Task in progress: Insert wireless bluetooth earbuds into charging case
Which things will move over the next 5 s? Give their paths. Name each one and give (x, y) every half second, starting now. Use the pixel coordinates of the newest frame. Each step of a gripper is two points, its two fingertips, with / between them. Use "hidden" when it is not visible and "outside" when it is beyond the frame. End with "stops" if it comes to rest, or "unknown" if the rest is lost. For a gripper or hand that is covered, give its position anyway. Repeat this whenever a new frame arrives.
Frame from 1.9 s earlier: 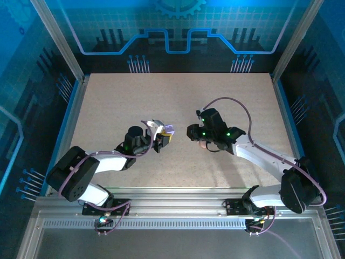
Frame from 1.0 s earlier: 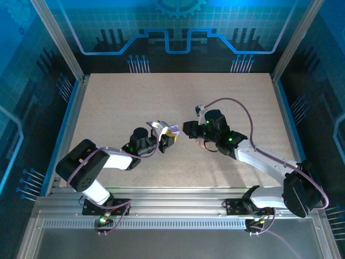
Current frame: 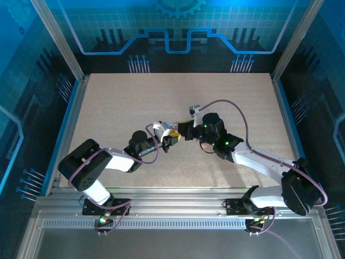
robot's right gripper: (178, 123)/(180, 123) (180, 122)/(183, 121) (180, 123)/(182, 122) (180, 123)/(182, 123) (179, 125)/(182, 124) (180, 126)/(182, 125) (180, 127)/(182, 126) (179, 128)/(182, 127) (176, 129)/(181, 127) (180, 127)/(187, 125) (185, 128)/(190, 127)

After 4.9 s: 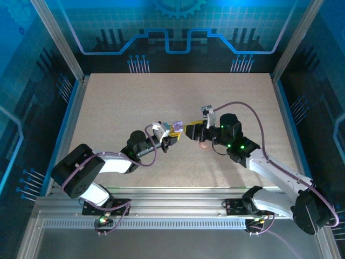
purple charging case: (177, 127) (177, 127) (177, 126) (177, 126) (177, 126) (176, 126) (171, 125) (152, 119) (135, 118) (129, 120) (127, 120)
purple earbud: (176, 127) (176, 127) (176, 127) (176, 127) hidden hidden (167, 125) (150, 120) hidden hidden hidden
robot's left gripper: (178, 129)/(180, 132) (178, 128)/(180, 131) (178, 128)/(180, 131) (178, 128)/(180, 131) (178, 128)/(180, 131) (178, 128)/(180, 131) (177, 127)/(179, 130) (157, 121)/(159, 123) (135, 120)/(138, 121) (129, 122)/(133, 122) (128, 121)/(131, 122)
robot's right gripper: (185, 125)/(191, 124) (183, 128)/(188, 128) (181, 129)/(185, 129) (180, 129)/(184, 129) (179, 129)/(182, 129) (175, 129)/(178, 129) (175, 126)/(179, 125) (178, 118)/(182, 118) (170, 116)/(178, 122) (166, 119)/(172, 127) (168, 123)/(171, 131)

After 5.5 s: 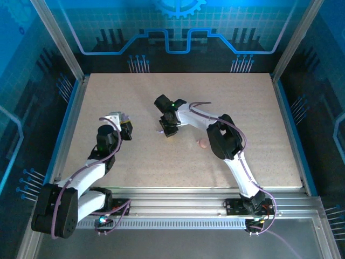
purple charging case: (125, 119) (123, 118) (122, 117) (123, 116) (130, 118) (152, 126) (165, 129) (170, 130) stops
purple earbud: hidden hidden hidden hidden hidden (156, 126) (165, 127) (169, 129) stops
purple earbud: (161, 131) hidden hidden hidden hidden hidden hidden (176, 125) (173, 127) (171, 129) (169, 129)
robot's left gripper: (125, 121)/(129, 121) (124, 120)/(127, 120) (123, 119)/(126, 119) (124, 119)/(127, 118) (133, 119)/(136, 119) (154, 128)/(157, 130) (167, 131)/(169, 134) (171, 133)/(172, 136) (171, 132)/(172, 135) stops
robot's right gripper: (165, 127)/(168, 133) (161, 129)/(163, 134) (161, 131)/(162, 134) (165, 133)/(165, 135) (177, 136)/(178, 138) (183, 128)/(185, 129) (184, 119)/(187, 119) (180, 121)/(183, 120) (176, 124)/(178, 122) (175, 126)/(177, 124) (174, 126)/(176, 124)

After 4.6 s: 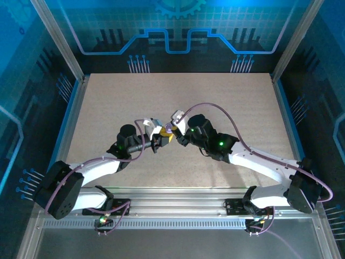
robot's right gripper: (175, 126)/(177, 124) (174, 127)/(176, 124) (171, 128)/(175, 124) (169, 128)/(176, 121) (178, 118)/(186, 115) (180, 129)/(186, 130) (177, 129)/(186, 130) (174, 130)/(183, 131) (175, 130)/(184, 131) (180, 128)/(189, 129) (187, 135)/(195, 127)

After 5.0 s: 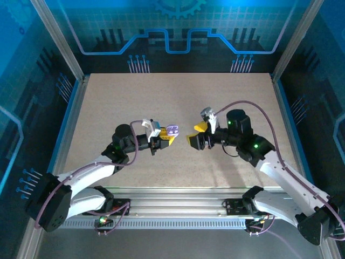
purple charging case: (172, 131) (175, 138) (175, 138) (175, 138) (175, 139) (177, 135) (178, 127) (180, 131) (172, 129) (167, 129) (165, 129)
purple earbud: (172, 129) (175, 135) (175, 136) hidden hidden hidden hidden hidden hidden hidden hidden
purple earbud: (172, 133) (175, 139) (175, 140) hidden hidden hidden hidden hidden hidden hidden hidden
robot's left gripper: (173, 133)/(174, 136) (175, 139)/(176, 143) (176, 140)/(176, 144) (175, 138)/(176, 142) (176, 139)/(176, 143) (176, 140)/(177, 144) (178, 129)/(180, 131) (181, 136)/(183, 136) (174, 129)/(176, 129) (168, 130)/(171, 129) (165, 131)/(169, 129)
robot's right gripper: (187, 135)/(195, 127) (186, 147)/(190, 131) (178, 147)/(178, 132) (183, 147)/(182, 135) (184, 144)/(184, 133) (181, 141)/(181, 136) (190, 140)/(194, 133) (197, 135)/(205, 132) (197, 138)/(206, 136) (199, 137)/(208, 137) (202, 140)/(211, 140)

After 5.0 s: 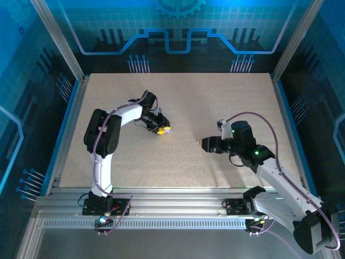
pink charging case: (204, 144) (204, 144) (204, 144) (204, 144) (204, 144) (205, 144) (206, 143) (210, 142) stops
robot's left gripper: (165, 131)/(169, 129) (161, 134)/(168, 131) (148, 130)/(158, 127) (137, 139)/(147, 137) stops
robot's right gripper: (202, 140)/(211, 140) (203, 141)/(212, 141) (204, 141)/(215, 140) (204, 139)/(215, 138) (202, 142)/(214, 141) (202, 143)/(213, 143) (202, 143)/(212, 143) (206, 139)/(216, 139) (205, 138)/(216, 138) (206, 144)/(217, 143) (208, 145)/(216, 144)

